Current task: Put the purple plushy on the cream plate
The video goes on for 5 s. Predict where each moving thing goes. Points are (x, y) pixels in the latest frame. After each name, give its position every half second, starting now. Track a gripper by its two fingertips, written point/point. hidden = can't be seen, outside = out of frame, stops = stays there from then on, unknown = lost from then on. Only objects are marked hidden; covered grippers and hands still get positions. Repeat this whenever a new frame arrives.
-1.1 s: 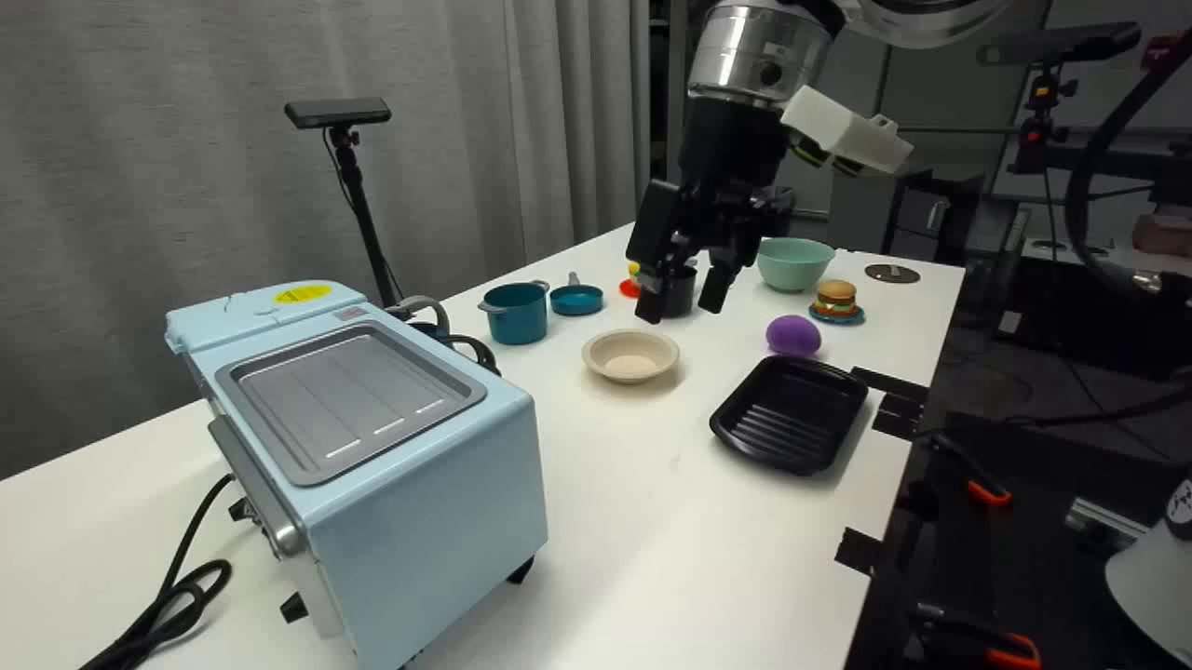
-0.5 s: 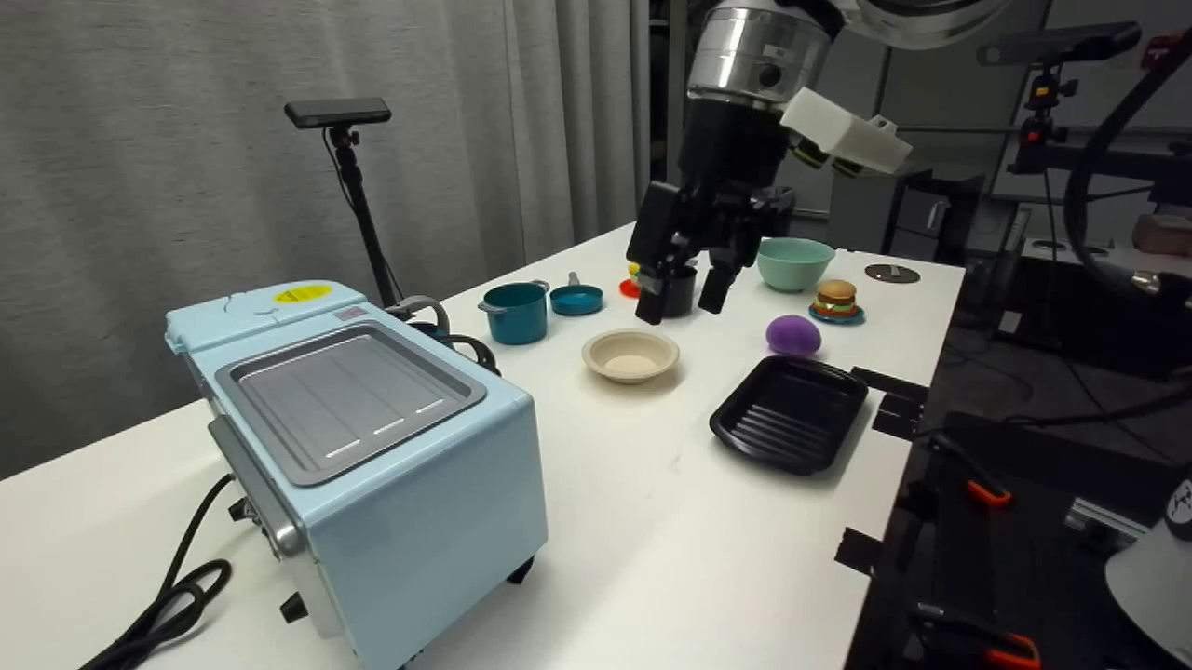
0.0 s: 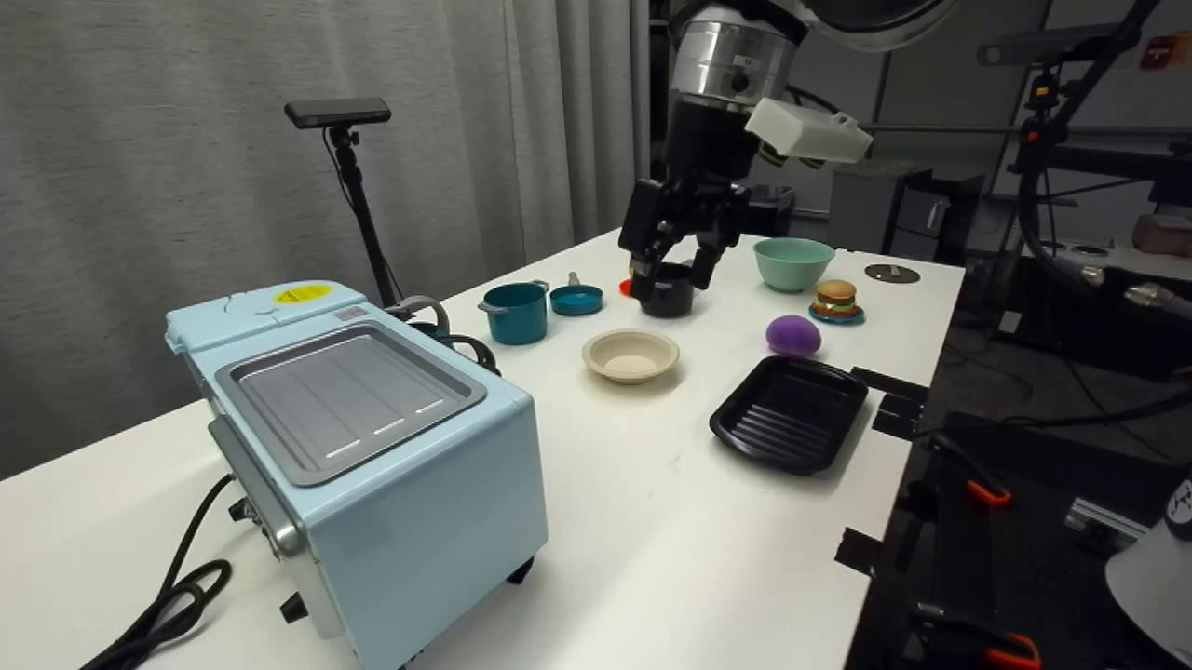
purple plush toy: (793, 337) (793, 337) (793, 337) (793, 337) (793, 337) (793, 337) (793, 337) (795, 337) (781, 328) (736, 303) (672, 271)
gripper: (696, 285)/(643, 297) (683, 256)/(635, 269) (702, 249)/(659, 266) (724, 242)/(682, 259) (758, 254)/(716, 271) (788, 280)/(747, 299) (811, 310)/(770, 331) (816, 326)/(782, 346) (794, 331)/(779, 340) (746, 302)/(735, 307) (678, 273)/(666, 277)

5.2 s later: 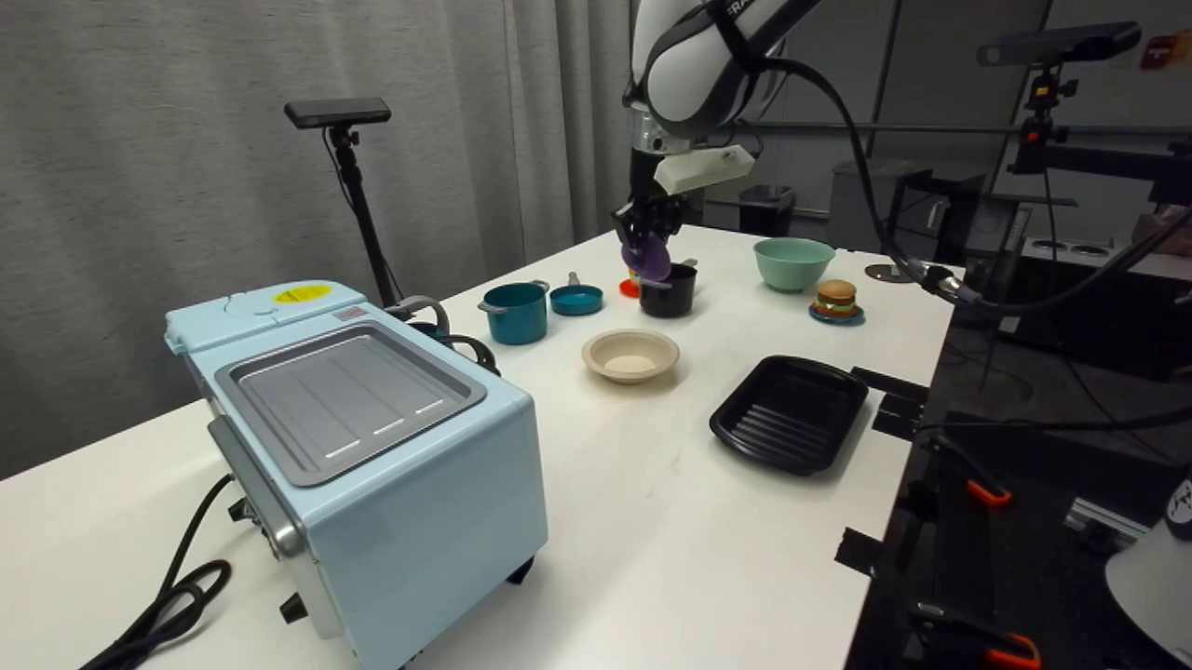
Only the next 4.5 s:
purple plush toy: (646, 259) (646, 293) (645, 327) (642, 350) (636, 352) stops
gripper: (655, 260)/(642, 264) (641, 301)/(629, 306) (650, 344)/(638, 351) (653, 350)/(633, 361) (646, 320)/(606, 341) (644, 298)/(602, 317) (654, 283)/(612, 301) stops

